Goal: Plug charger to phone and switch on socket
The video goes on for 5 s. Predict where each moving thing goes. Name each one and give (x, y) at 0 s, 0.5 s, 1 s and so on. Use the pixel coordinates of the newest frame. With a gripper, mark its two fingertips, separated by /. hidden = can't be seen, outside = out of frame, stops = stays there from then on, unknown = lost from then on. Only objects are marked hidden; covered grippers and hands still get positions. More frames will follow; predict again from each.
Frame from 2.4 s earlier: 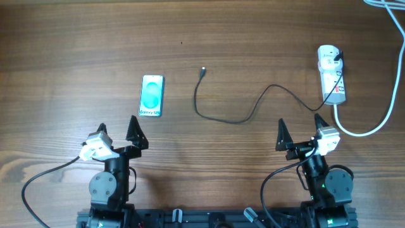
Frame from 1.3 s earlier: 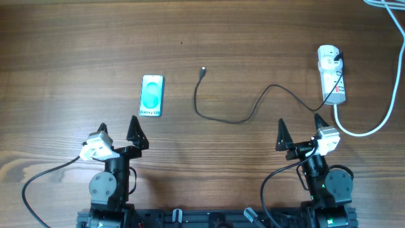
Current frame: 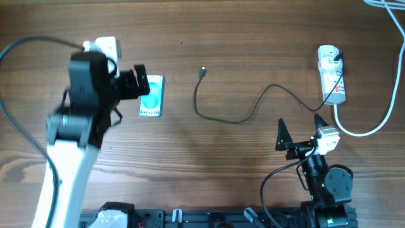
blue-screen Galaxy phone: (151, 96) (151, 96) (151, 96) (151, 96) (151, 96) (151, 96) (152, 96) (152, 95) (151, 83) (168, 80) (192, 77)
robot's left gripper: (108, 72)/(144, 69) (128, 79)/(159, 78) (135, 89)/(162, 90) (137, 93)/(165, 94) (138, 92)/(165, 93) (142, 96)/(166, 97) (144, 96)/(164, 97) (143, 93)/(163, 93) (142, 84)/(162, 82) (164, 84)/(182, 74) (187, 83)/(198, 70)

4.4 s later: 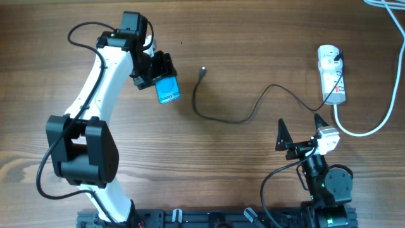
blue-screen Galaxy phone: (163, 80) (188, 77) (196, 76) (200, 75) (201, 75) (201, 75) (201, 75) (189, 75) (177, 74) (166, 73) (162, 71)
robot's left gripper: (158, 83)/(177, 74) (183, 83)/(196, 71) (191, 84)/(200, 66) (197, 84)/(203, 62) (197, 84)/(203, 62) (197, 84)/(203, 62) (197, 84)/(203, 62) (197, 84)/(203, 62) (184, 86)/(193, 67) (159, 75)/(175, 66) (154, 76)/(172, 70)

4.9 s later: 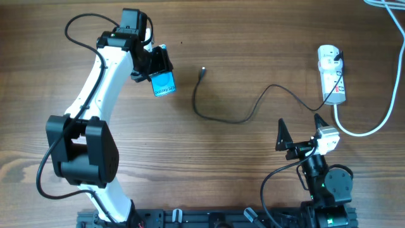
blue-screen Galaxy phone: (161, 70) (169, 73) (177, 75) (180, 77) (184, 77) (187, 78) (190, 79) (198, 77) (209, 73) (235, 70) (240, 71)
robot's left gripper: (153, 74)/(170, 68) (170, 80)/(185, 70) (173, 81)/(187, 69) (175, 83)/(187, 67) (175, 83)/(186, 66) (184, 87)/(196, 70) (184, 86)/(195, 70) (182, 91)/(199, 64) (177, 84)/(196, 63) (182, 82)/(201, 63) (198, 62)/(212, 42)
robot's right gripper: (281, 120)/(314, 115) (275, 121)/(304, 113) (248, 90)/(268, 89) (207, 84)/(221, 87) (191, 85)/(203, 91) (183, 80)/(191, 84) (188, 83)/(189, 83) (189, 79)/(189, 80) (207, 78)/(208, 78) (259, 69)/(259, 69) (236, 76)/(236, 77)

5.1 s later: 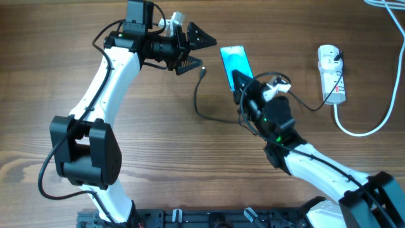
blue-screen Galaxy phone: (237, 70) (227, 51) (224, 53) (221, 54) (209, 50) (169, 62) (136, 77) stops
robot's left gripper: (202, 62)/(215, 43) (211, 52)/(218, 40) (213, 48)/(218, 38) (220, 46)/(220, 46) (218, 45)/(219, 45) (153, 57)/(154, 56) (135, 69)/(135, 69) stops
robot's right gripper: (235, 70)/(234, 71) (222, 53)/(222, 54) (216, 59)/(216, 60) (216, 57)/(216, 57) (218, 50)/(212, 67) (217, 87)/(233, 103) (213, 69)/(242, 73) (206, 59)/(222, 61) (200, 71)/(206, 72) stops

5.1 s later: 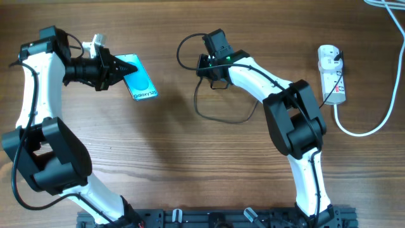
blue-screen Galaxy phone: (136, 77) (136, 77) (136, 77) (136, 77) (136, 77) (136, 77) (138, 66) (140, 61) (143, 60) (146, 58) (152, 60)
black charging cable: (258, 103) (263, 109) (269, 115) (269, 118) (268, 118) (262, 111) (253, 113) (249, 113) (247, 111) stops
robot's left gripper: (136, 70)/(136, 69) (136, 70)/(136, 70) (136, 70)/(136, 70) (136, 70)/(136, 70) (136, 70)/(136, 70) (136, 70)/(136, 70) (138, 57)/(138, 57) (144, 50)/(144, 50) (145, 49)/(145, 49) (145, 49)/(145, 49) (152, 50)/(152, 49)
robot's right gripper: (203, 70)/(204, 70) (217, 81)/(217, 81) (223, 94)/(224, 94) (220, 103)/(224, 103) (219, 100)/(219, 100) (201, 83)/(201, 83) (181, 107)/(181, 107) (163, 104)/(163, 104) (165, 95)/(165, 95) stops

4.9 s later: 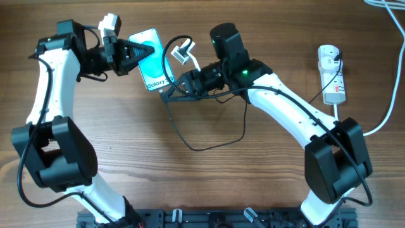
blue-screen Galaxy phone: (152, 60) (152, 60) (152, 59) (152, 58) (152, 57) (153, 55) (159, 54) (166, 67) (174, 81) (180, 94) (184, 102)
black charging cable: (245, 110) (246, 109) (246, 109) (246, 108) (246, 108) (247, 108) (248, 107) (248, 114) (248, 122) (250, 125) (253, 127)
robot's left gripper: (152, 50)/(152, 49) (152, 50)/(152, 49) (152, 49)/(152, 49) (153, 49)/(153, 49) (153, 47)/(153, 47) (153, 46)/(153, 46) (161, 46)/(161, 46) (174, 52)/(174, 52) (179, 71)/(180, 71) (179, 85)/(179, 85) (185, 96)/(185, 96)
robot's right gripper: (163, 98)/(164, 98) (166, 96)/(166, 96) (166, 95)/(166, 95) (166, 95)/(166, 95) (165, 93)/(165, 93) (165, 91)/(165, 91) (171, 90)/(171, 90) (175, 90)/(175, 90) (188, 83)/(192, 85) (210, 88)/(221, 89) (211, 88)/(222, 90)

